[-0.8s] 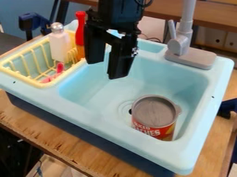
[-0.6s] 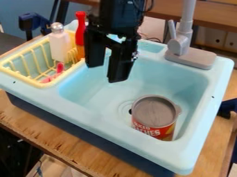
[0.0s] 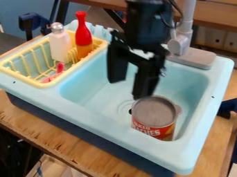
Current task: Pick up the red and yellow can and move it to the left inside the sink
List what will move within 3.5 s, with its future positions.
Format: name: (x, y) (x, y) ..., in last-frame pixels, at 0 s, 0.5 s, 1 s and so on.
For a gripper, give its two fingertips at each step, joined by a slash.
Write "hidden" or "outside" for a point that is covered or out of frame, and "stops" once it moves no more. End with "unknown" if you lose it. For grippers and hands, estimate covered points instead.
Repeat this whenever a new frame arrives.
red and yellow can: (154, 120) (153, 121) (155, 122) (156, 123) (150, 120) (140, 113) (134, 111) (129, 111)
black robot gripper: (117, 80)/(142, 97) (137, 117)/(164, 131) (142, 118)/(171, 134) (144, 117)/(175, 135) (143, 108)/(171, 129) (137, 94)/(159, 119) (130, 92)/(150, 119) (124, 92)/(145, 119)

